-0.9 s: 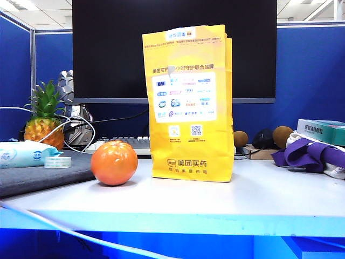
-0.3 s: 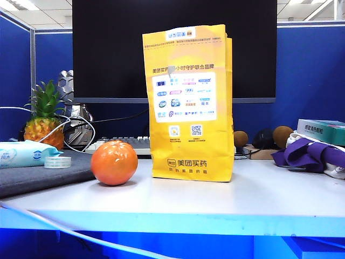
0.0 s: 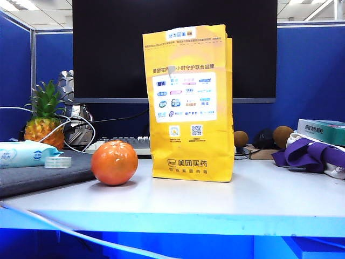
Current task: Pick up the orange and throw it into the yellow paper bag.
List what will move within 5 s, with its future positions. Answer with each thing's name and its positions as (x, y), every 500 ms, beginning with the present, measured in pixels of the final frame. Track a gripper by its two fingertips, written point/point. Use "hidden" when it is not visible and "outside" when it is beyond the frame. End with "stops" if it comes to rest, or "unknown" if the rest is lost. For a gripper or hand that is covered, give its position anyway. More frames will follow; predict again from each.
orange: (114, 163) (114, 163) (114, 163) (114, 163) (120, 164) (126, 125) (128, 16) (165, 1) (177, 15) hidden hidden
robot's left gripper: (10, 22)/(50, 4) (93, 62)/(125, 66) (84, 116)/(111, 121) (110, 143)/(134, 145) (115, 162)/(138, 163) (118, 138)/(135, 138) outside outside (170, 21)/(183, 9) outside outside
robot's right gripper: outside outside/(295, 27) (205, 24)/(233, 65) (199, 23)/(228, 62) (197, 28)/(227, 65) (193, 35)/(223, 70) (188, 5)/(217, 37) outside/(225, 9) outside outside outside

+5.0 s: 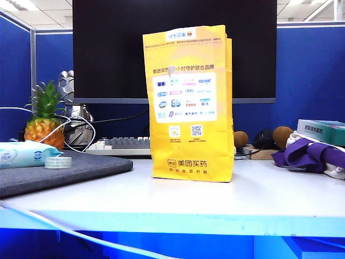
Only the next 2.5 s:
robot's right gripper: outside outside outside (312, 55)/outside (317, 54)/outside (322, 63)/outside

